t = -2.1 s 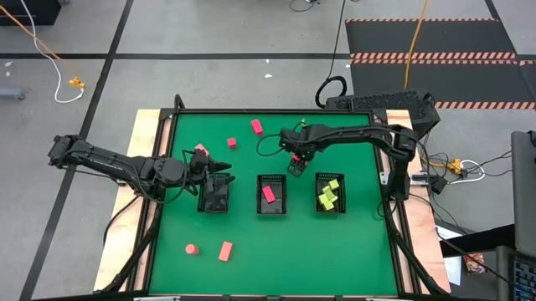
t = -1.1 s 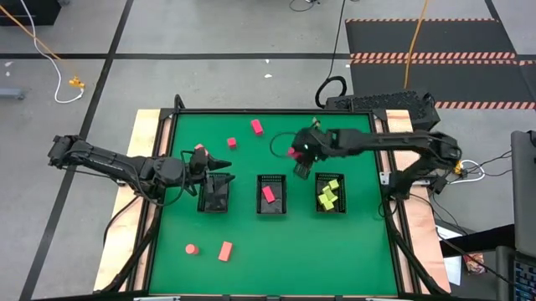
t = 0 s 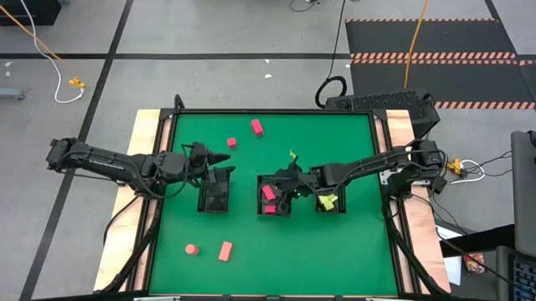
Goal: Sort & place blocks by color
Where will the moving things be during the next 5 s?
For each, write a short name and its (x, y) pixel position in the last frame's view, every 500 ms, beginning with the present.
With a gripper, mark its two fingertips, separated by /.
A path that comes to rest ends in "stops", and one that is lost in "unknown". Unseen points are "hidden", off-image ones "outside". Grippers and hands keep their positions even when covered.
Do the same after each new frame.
small pink cube: (232, 143) hidden hidden (232, 143) (232, 144) (233, 145) hidden hidden (257, 175) (263, 194) (265, 199)
robot's left gripper: (231, 157)/(235, 167) (220, 137)/(230, 143) (226, 136)/(236, 142) (227, 138)/(237, 143) (228, 140)/(239, 145) (229, 142)/(239, 147) (232, 143)/(237, 146) (240, 146)/(245, 150) (262, 182)/(264, 188) (260, 166)/(267, 180) (249, 116)/(261, 120)
robot's right gripper: (269, 200)/(274, 185) (260, 198)/(263, 181) (271, 194)/(273, 176) (292, 181)/(296, 164) (297, 180)/(300, 164) (297, 180)/(300, 164) (297, 180)/(300, 164) (298, 185)/(300, 169) (298, 197)/(300, 181) (295, 197)/(298, 181) (291, 182)/(295, 167)

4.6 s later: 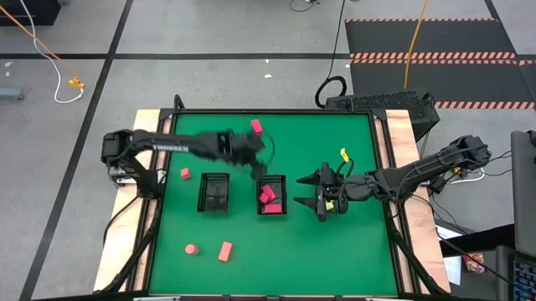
pink rectangular block: (257, 127) (257, 127) (257, 127) (257, 127) (252, 128) hidden (262, 140) (275, 184) stops
robot's left gripper: (258, 152)/(267, 166) (252, 118)/(264, 121) (250, 121)/(263, 122) (251, 126)/(264, 127) (243, 127)/(256, 129) (247, 128)/(252, 130) (255, 144)/(259, 148) (265, 179)/(267, 186) (243, 169)/(251, 189) (217, 211)/(235, 228) (218, 228)/(236, 242)
robot's right gripper: (294, 196)/(296, 180) (291, 180)/(295, 165) (292, 185)/(296, 169) (292, 190)/(295, 175) (293, 190)/(295, 175) (293, 190)/(295, 175) (293, 192)/(295, 176) (311, 236)/(303, 217) (309, 231)/(305, 210) (304, 224)/(303, 205) (305, 241)/(302, 223)

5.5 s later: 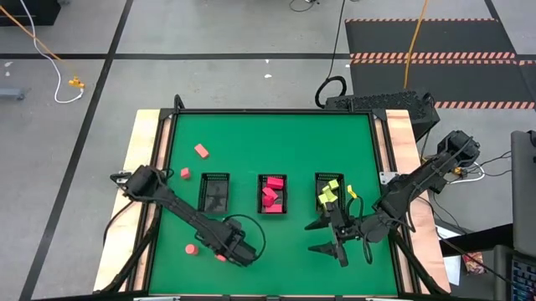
salmon rectangular block: (223, 252) (227, 253) hidden hidden hidden hidden (216, 191) (216, 191) (216, 191) (216, 191) hidden
salmon cylinder: (192, 249) (192, 249) (192, 249) (192, 249) hidden hidden hidden hidden hidden hidden (211, 203)
robot's left gripper: (216, 245)/(229, 254) (220, 251)/(231, 259) (225, 222)/(231, 226) (210, 190)/(223, 199) (190, 227)/(205, 239) (180, 248)/(194, 258) (187, 248)/(200, 256) (190, 249)/(198, 254) (201, 236)/(207, 241) (212, 198)/(219, 203) (203, 188)/(215, 197)

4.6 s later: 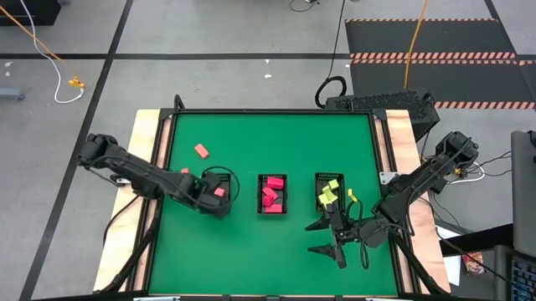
robot's left gripper: (210, 196)/(218, 202) (196, 184)/(209, 193) (180, 169)/(192, 174) (182, 171)/(193, 173) (180, 176)/(193, 178) (181, 172)/(193, 174) (182, 177)/(191, 179) (187, 173)/(195, 174) (188, 171)/(199, 172) (188, 167)/(200, 168) (189, 167)/(199, 168)

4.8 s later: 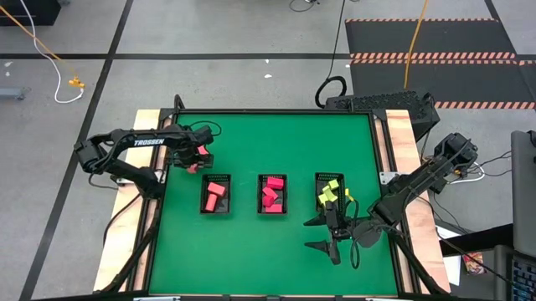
small salmon block: (192, 168) (198, 173) (205, 177) (213, 186) (221, 198) (224, 203) stops
robot's left gripper: (188, 167)/(200, 168) (190, 166)/(196, 167) (202, 165)/(208, 166) (215, 191)/(222, 194) (210, 171)/(222, 176) (199, 144)/(212, 144) (199, 150)/(212, 150) (191, 154)/(204, 156) (189, 152)/(202, 156) (193, 147)/(206, 149) (199, 146)/(202, 146)

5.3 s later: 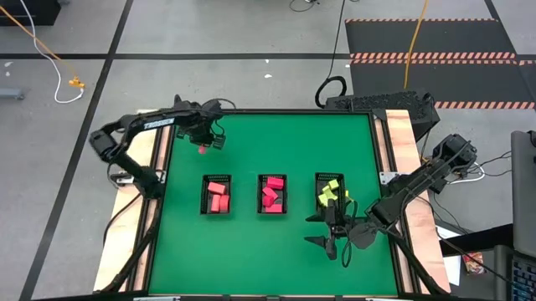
salmon oblong block: (203, 146) (209, 174) hidden hidden hidden hidden (210, 196) (209, 202) stops
robot's left gripper: (205, 145)/(207, 146) (214, 170)/(217, 171) (225, 212)/(227, 214) (214, 194)/(217, 197) (210, 193)/(218, 199) (210, 179)/(220, 188) (217, 189)/(224, 196) (218, 204)/(224, 210) (238, 197)/(243, 205) (256, 192)/(258, 201) (241, 174)/(242, 183)
robot's right gripper: (304, 238)/(305, 220) (303, 235)/(305, 218) (305, 241)/(306, 223) (305, 239)/(306, 222) (304, 239)/(306, 222) (304, 239)/(306, 222) (305, 240)/(306, 223) (305, 240)/(306, 223) (305, 240)/(306, 223) (295, 215)/(298, 200) (294, 192)/(295, 180)

